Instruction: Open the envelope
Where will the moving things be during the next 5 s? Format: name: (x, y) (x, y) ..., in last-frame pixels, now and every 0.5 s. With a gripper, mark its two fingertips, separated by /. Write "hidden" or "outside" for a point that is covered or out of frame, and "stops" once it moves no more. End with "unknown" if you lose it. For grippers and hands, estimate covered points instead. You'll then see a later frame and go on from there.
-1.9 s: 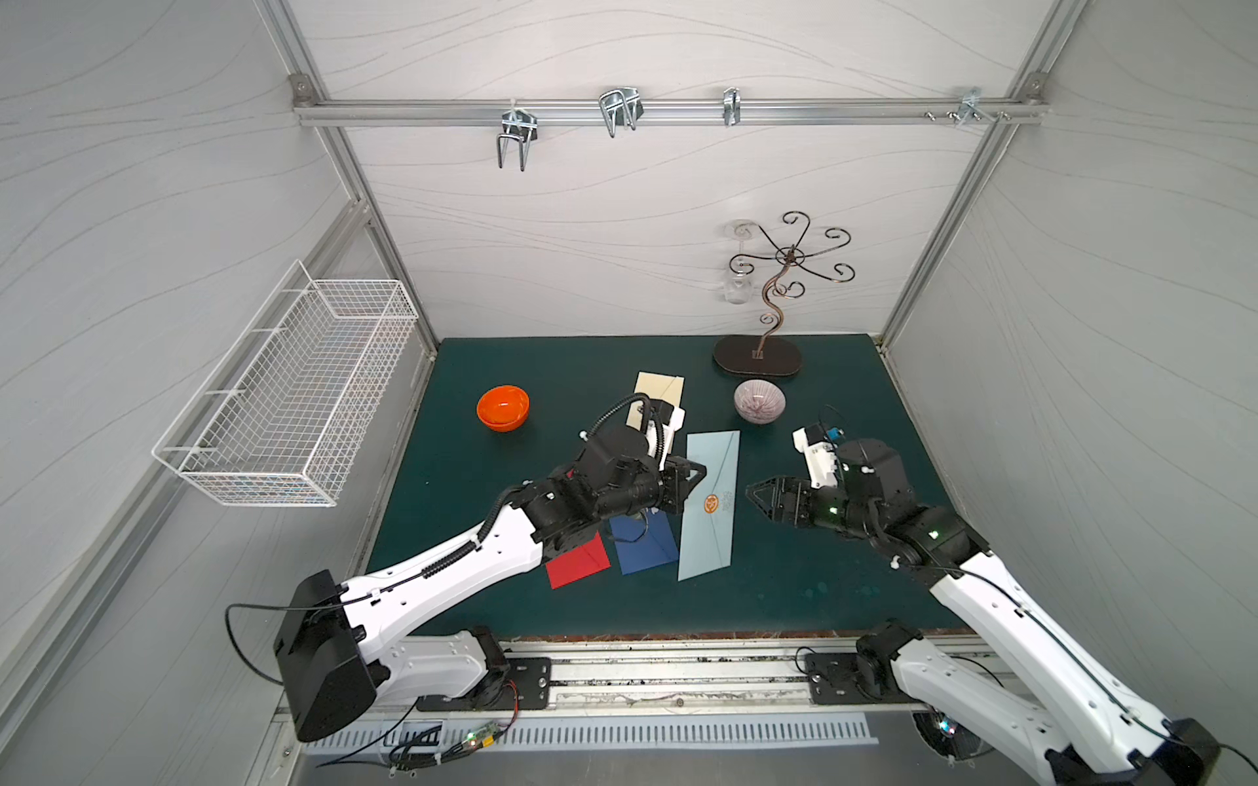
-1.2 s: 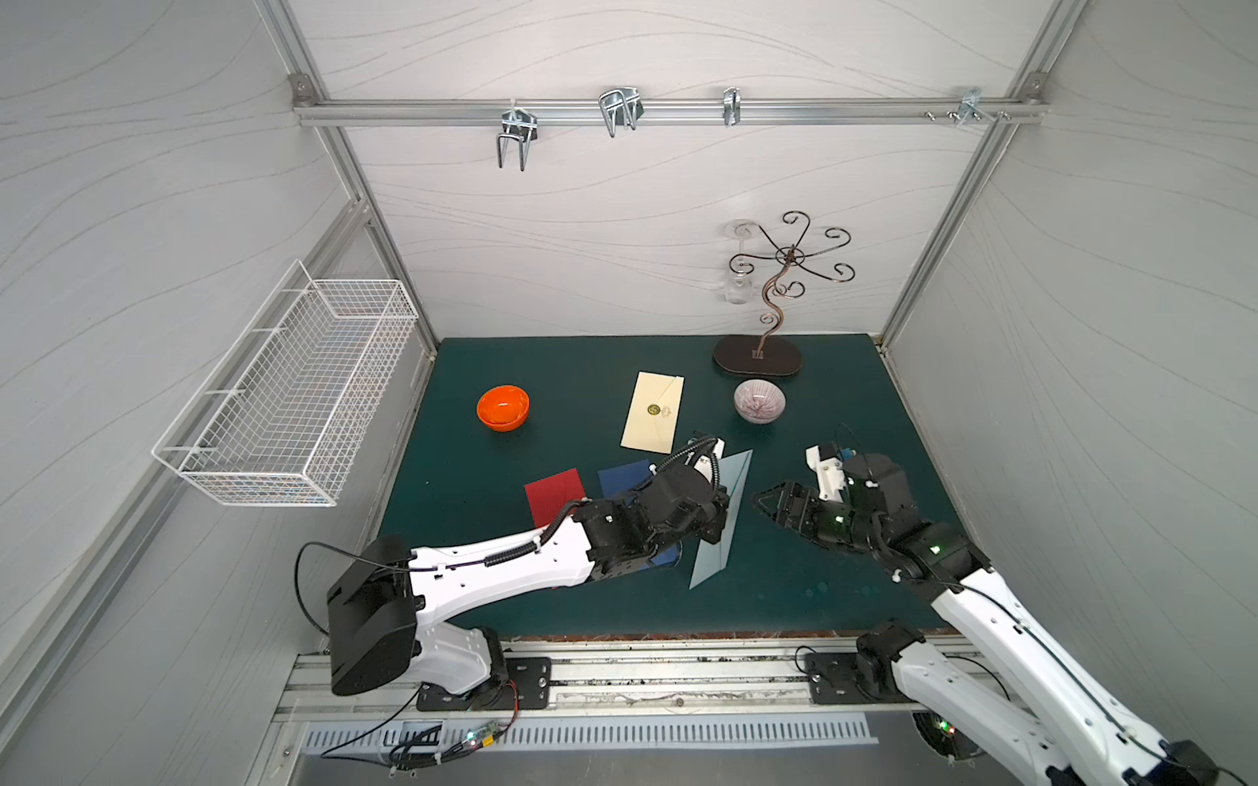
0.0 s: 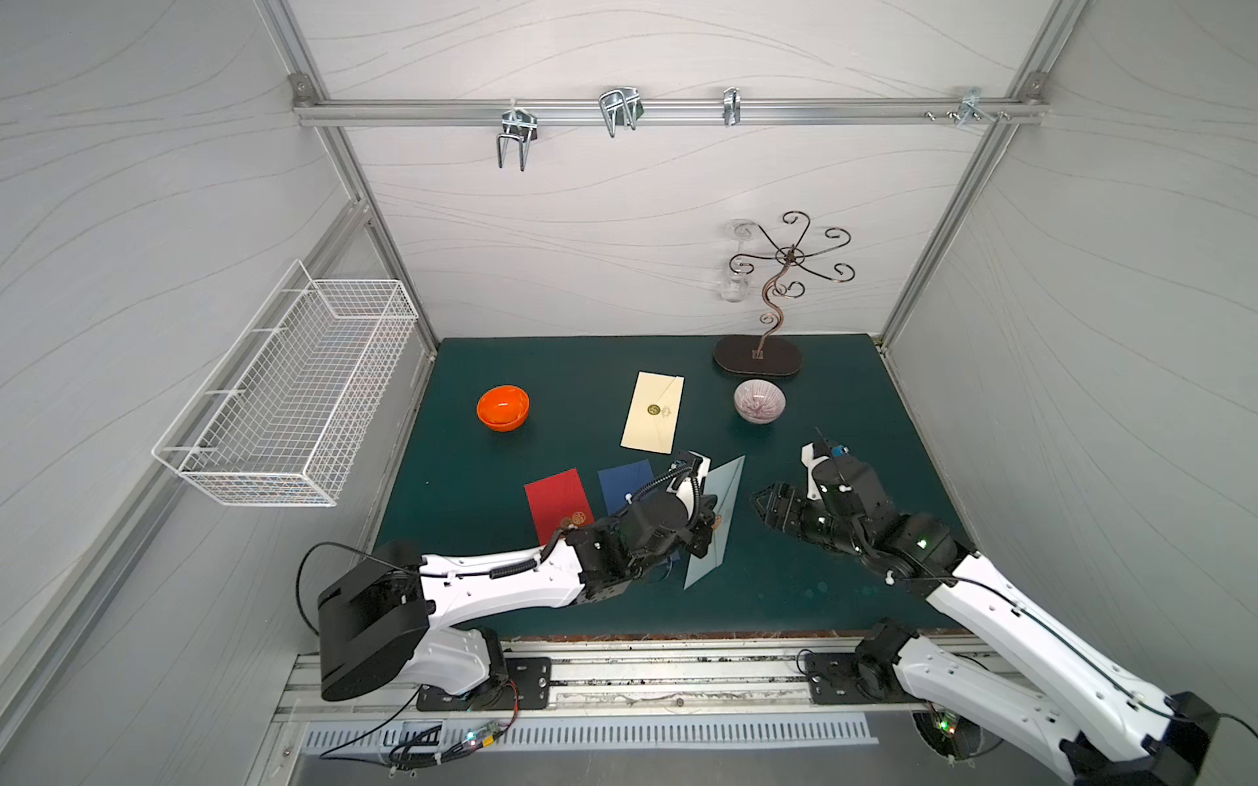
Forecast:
robot's right gripper: (752, 499)/(785, 511) (737, 501)/(768, 513) (718, 499)/(750, 512) (722, 494)/(755, 509) (723, 497)/(758, 514) (724, 502)/(759, 519) (730, 506)/(765, 524) (723, 511)/(758, 528) (727, 509)/(763, 525) stops

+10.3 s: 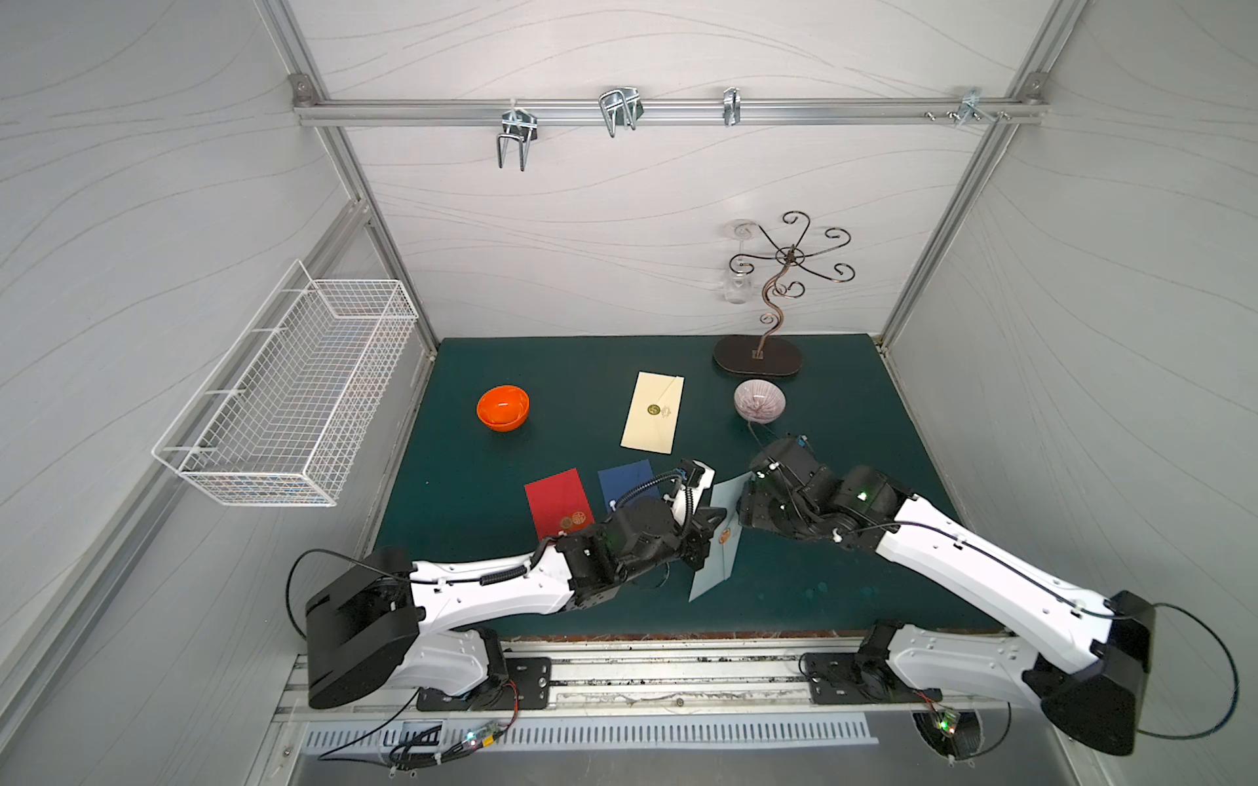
light blue envelope: (719, 533) (717, 533) (714, 533) (715, 533) (717, 534) (719, 534) (735, 534) (688, 485) (694, 485) (708, 489) (714, 489)
robot's left gripper: (726, 513)/(726, 513) (726, 512)/(726, 512) (725, 513)/(726, 513) (725, 515)/(725, 515) (725, 514)/(725, 514) (726, 515)/(726, 515) (726, 515)/(726, 515) (670, 462)/(670, 462) (667, 459)/(667, 459) (681, 460)/(681, 460) (682, 459)/(682, 459)
robot's right gripper: (740, 506)/(779, 516) (733, 507)/(772, 518) (735, 508)/(774, 519) (739, 511)/(778, 522) (741, 509)/(780, 520) (743, 509)/(783, 520) (758, 510)/(801, 524) (750, 500)/(791, 503) (727, 514)/(760, 510) (739, 504)/(757, 506) (744, 500)/(750, 503)

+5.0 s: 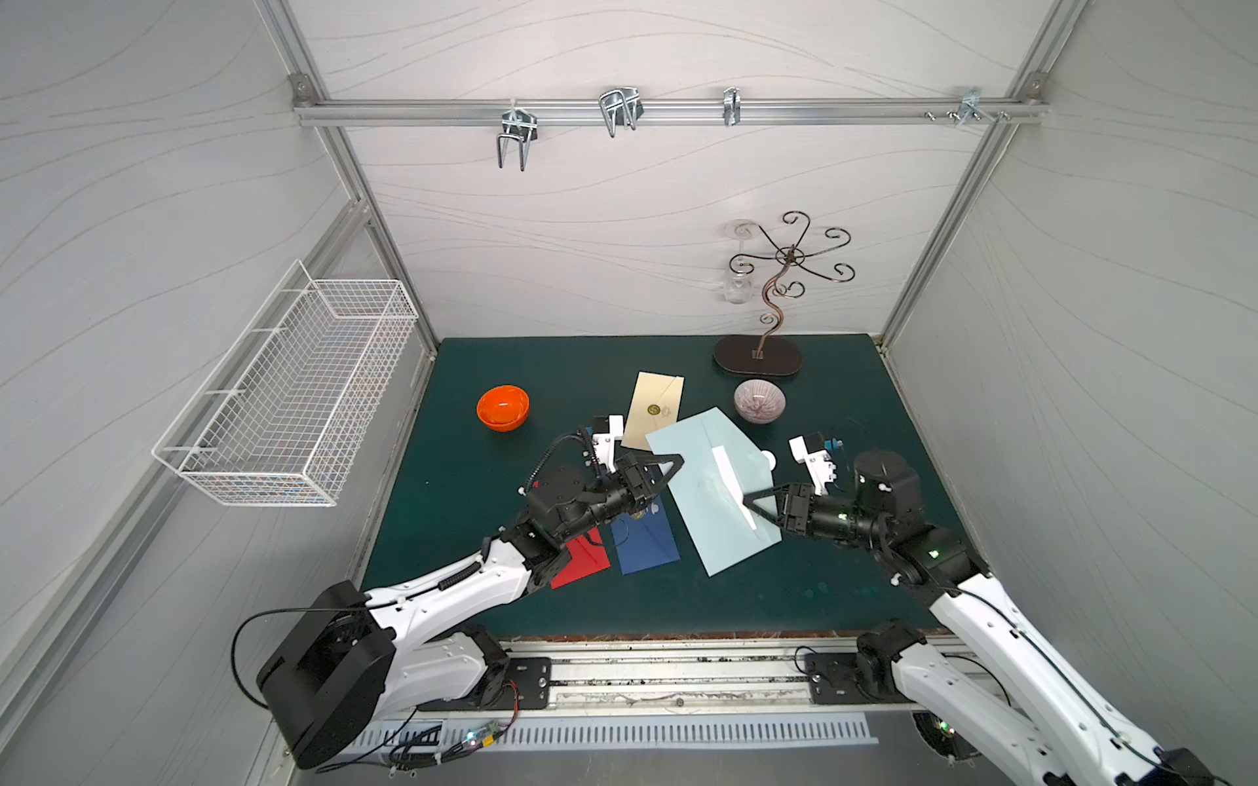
light blue envelope: (714, 489) (715, 489) (750, 486) (786, 505) (782, 487) stops
robot's left gripper: (682, 459)/(682, 459) (681, 459)/(681, 459) (668, 476)/(680, 465) (634, 474)/(651, 461) (614, 479)/(638, 470) (611, 482)/(636, 472) (615, 486)/(639, 475) (618, 490)/(643, 480) (641, 501)/(668, 490) (663, 496)/(691, 488) (657, 511)/(685, 506)
robot's right gripper: (744, 500)/(750, 503) (747, 500)/(747, 500) (763, 496)/(763, 497) (797, 509)/(798, 510) (802, 495)/(803, 496) (801, 495)/(801, 496) (802, 492)/(807, 496) (808, 480)/(826, 496) (763, 493)/(788, 508) (734, 513)/(763, 525) (720, 516)/(750, 528)

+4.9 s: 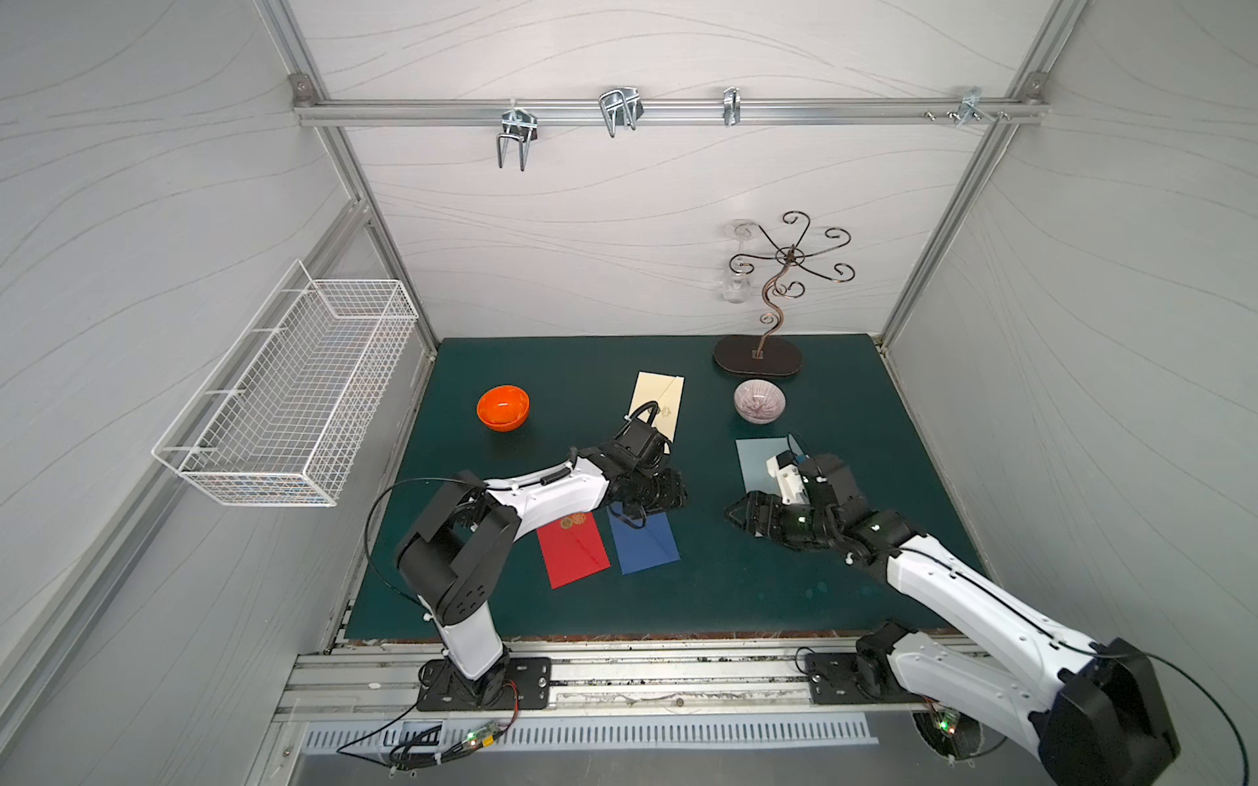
dark blue envelope: (639, 517) (639, 517) (639, 517) (639, 517) (639, 517) (639, 517) (639, 517) (639, 517) (662, 537) (671, 544) (672, 544)
robot's left gripper: (661, 507)/(689, 501) (644, 507)/(671, 501) (622, 505)/(645, 495) (615, 514)/(638, 505) (616, 515)/(636, 508) (639, 526)/(658, 521) (603, 517)/(625, 508) (610, 517)/(634, 507) (633, 525)/(656, 517) (631, 546)/(655, 539) (616, 539)/(641, 532)
robot's right gripper: (723, 515)/(753, 526) (705, 524)/(736, 534) (670, 506)/(703, 515) (652, 502)/(682, 511) (650, 510)/(678, 521) (662, 532)/(686, 546) (658, 519)/(685, 532) (654, 500)/(679, 514) (665, 527)/(688, 540) (698, 541)/(725, 555) (705, 535)/(734, 552)

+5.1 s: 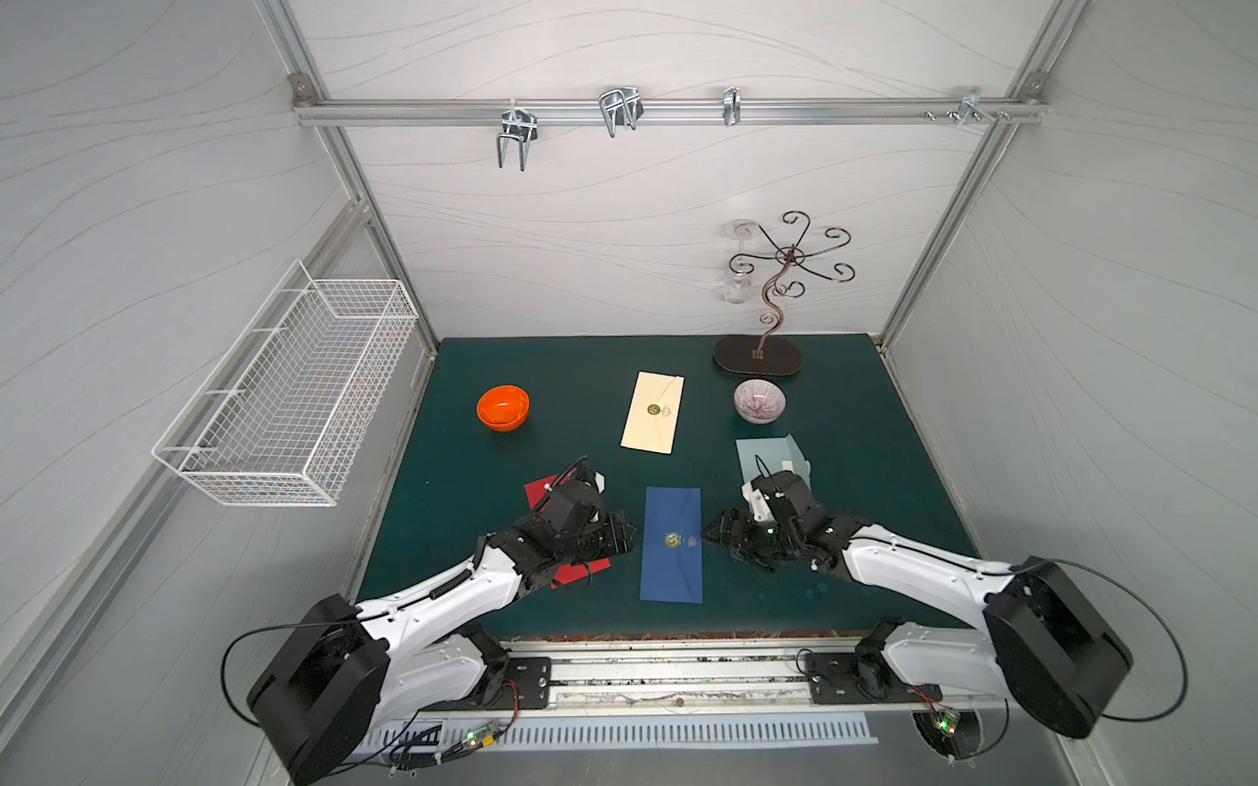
robot's left gripper: (615, 536)/(641, 529) (587, 534)/(626, 522) (573, 533)/(614, 518) (605, 539)/(637, 529) (639, 552)/(664, 545) (646, 555)/(666, 549) stops

